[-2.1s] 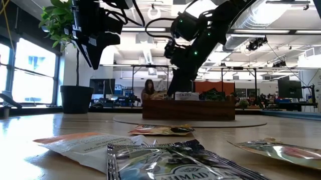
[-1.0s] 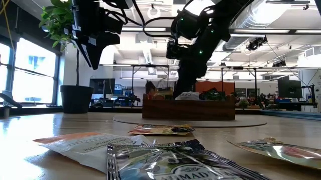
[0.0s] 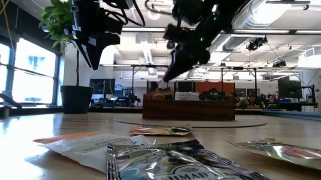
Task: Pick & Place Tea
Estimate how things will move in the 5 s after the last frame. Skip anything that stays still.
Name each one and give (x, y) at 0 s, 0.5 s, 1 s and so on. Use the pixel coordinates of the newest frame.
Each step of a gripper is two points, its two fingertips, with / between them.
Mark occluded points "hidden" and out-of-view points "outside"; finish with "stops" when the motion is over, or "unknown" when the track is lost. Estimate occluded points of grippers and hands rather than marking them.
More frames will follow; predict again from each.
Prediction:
yellow and red tea packet: (164, 98) (164, 100) (164, 101) (164, 101) (164, 101) (164, 98) (164, 79) (166, 82) (166, 89) hidden hidden
robot's left gripper: (93, 67)/(97, 69) (93, 67)/(97, 69) (93, 67)/(97, 69) (93, 67)/(97, 69) (93, 67)/(97, 69) (93, 67)/(97, 69) (93, 67)/(97, 69) (95, 67)/(99, 69) (110, 68)/(114, 70) (120, 69)/(123, 69) (117, 68)/(119, 68)
robot's right gripper: (165, 79)/(164, 78) (165, 89)/(165, 87) (171, 93)/(171, 92) (169, 92)/(170, 92) (169, 96)/(171, 96) (168, 99)/(169, 99) (172, 77)/(172, 77) (174, 73)/(174, 73) (171, 80)/(171, 80) (172, 80)/(170, 78) (188, 56)/(185, 56)

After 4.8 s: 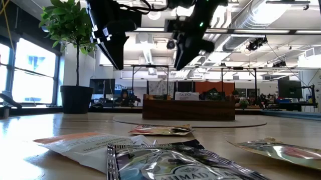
robot's left gripper: (120, 69)/(122, 69) (110, 49)/(110, 49) (129, 52)/(129, 44) (144, 102)/(144, 96) (172, 90)/(170, 85) (152, 108)/(149, 104) (134, 117)/(131, 112) (130, 129)/(129, 123) (142, 134)/(142, 127) (141, 134)/(141, 128) (158, 125)/(158, 119)
robot's right gripper: (178, 71)/(176, 68) (204, 40)/(198, 42) (195, 73)/(191, 77) (192, 108)/(188, 110) (215, 118)/(206, 120) (206, 121)/(200, 122) (205, 101)/(194, 98) (201, 110)/(191, 97) (201, 127)/(189, 114) (216, 144)/(204, 133) (205, 140)/(192, 128)

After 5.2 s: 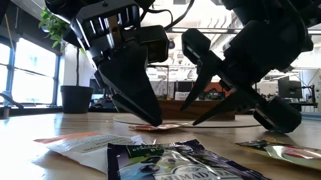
yellow and red tea packet: (158, 127) (158, 127) (157, 127) (157, 127) (163, 125) (168, 123) (175, 118) (179, 114) (173, 72) (167, 63) (162, 86)
robot's left gripper: (159, 123)/(159, 116) (163, 124)/(164, 115) (148, 88)/(150, 83) (119, 76)/(119, 74) (124, 104)/(122, 101) (142, 131)/(140, 131) (156, 125)/(156, 126) (156, 126)/(158, 125) (153, 59)/(155, 52) (148, 53)/(150, 47) (145, 67)/(147, 63)
robot's right gripper: (197, 135)/(186, 124) (193, 132)/(187, 125) (202, 90)/(197, 90) (202, 92)/(195, 98) (180, 111)/(183, 121) (176, 113)/(180, 124) (177, 109)/(178, 119) (178, 114)/(178, 118) (178, 66)/(178, 66) (162, 67)/(162, 67) (161, 93)/(161, 93)

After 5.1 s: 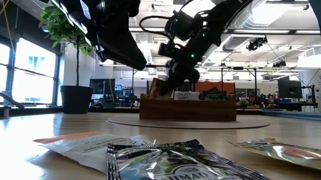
yellow and red tea packet: (160, 91) (159, 102) (159, 102) (159, 102) hidden hidden hidden hidden hidden hidden hidden
yellow and red tea packet: (285, 152) (285, 152) (285, 152) (285, 152) (285, 148) (286, 145) (280, 145) (274, 145) (265, 143) (240, 132) (217, 118)
robot's left gripper: (144, 67)/(146, 63) (140, 72)/(142, 68) (142, 70)/(144, 65) (160, 40)/(162, 29) (168, 52)/(171, 41) (210, 94)/(216, 79) (210, 111)/(219, 99) (224, 124)/(234, 109) (213, 134)/(223, 121) (221, 137)/(227, 128) (218, 121)/(219, 120)
robot's right gripper: (161, 93)/(161, 93) (165, 86)/(164, 83) (198, 48)/(193, 53) outside/(299, 7) outside outside outside outside (306, 175)/(306, 175) (266, 159)/(265, 158) (270, 103)/(267, 102)

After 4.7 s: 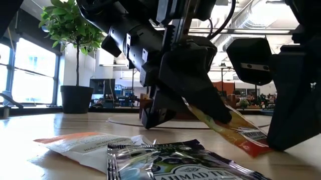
yellow and red tea packet: (230, 127) (197, 101) (163, 81) (155, 85) (157, 96) stops
robot's left gripper: (222, 133)/(223, 132) (201, 97)/(201, 97) (151, 79)/(151, 79) (152, 85)/(152, 85) (152, 94)/(152, 94) (150, 84)/(150, 84) (139, 45)/(141, 42) (97, 43)/(96, 38) (117, 45)/(108, 14) (137, 78)/(108, 38) (143, 112)/(89, 79)
robot's right gripper: (264, 153)/(264, 153) (284, 71)/(279, 71) (286, 86)/(283, 86) (282, 90)/(280, 90) (285, 92)/(283, 92) (282, 91)/(280, 90) (281, 73)/(278, 73) (239, 46)/(228, 49) (216, 140)/(192, 141) (205, 143)/(182, 146) (207, 144)/(183, 146)

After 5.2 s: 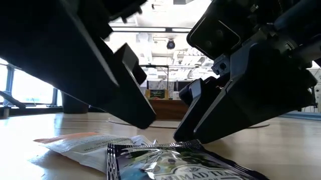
dark purple Ahmad tea packet: (178, 166) (208, 165) (173, 162) (148, 159) (153, 152) (175, 143) (196, 134) (205, 129) (216, 86) (217, 74) (215, 72)
white and orange tea packet: (95, 149) (96, 150) (153, 140) (167, 135) (161, 134) (161, 134) (161, 134) (163, 133) stops
robot's left gripper: (147, 116)/(102, 86) (123, 173)/(70, 156) (160, 157)/(146, 146) (157, 141)/(144, 128) (101, 99)/(36, 54) (124, 153)/(87, 141) (150, 144)/(132, 134) (175, 128)/(168, 117) (159, 73)/(159, 60) (154, 58)/(158, 51) (158, 65)/(162, 59)
robot's right gripper: (207, 143)/(184, 145) (202, 141)/(184, 143) (209, 133)/(195, 140) (219, 127)/(206, 134) (225, 123)/(215, 129) (213, 124)/(209, 135) (219, 120)/(214, 139) (211, 123)/(208, 135) (221, 93)/(220, 95) (216, 68)/(216, 68) (220, 82)/(220, 82)

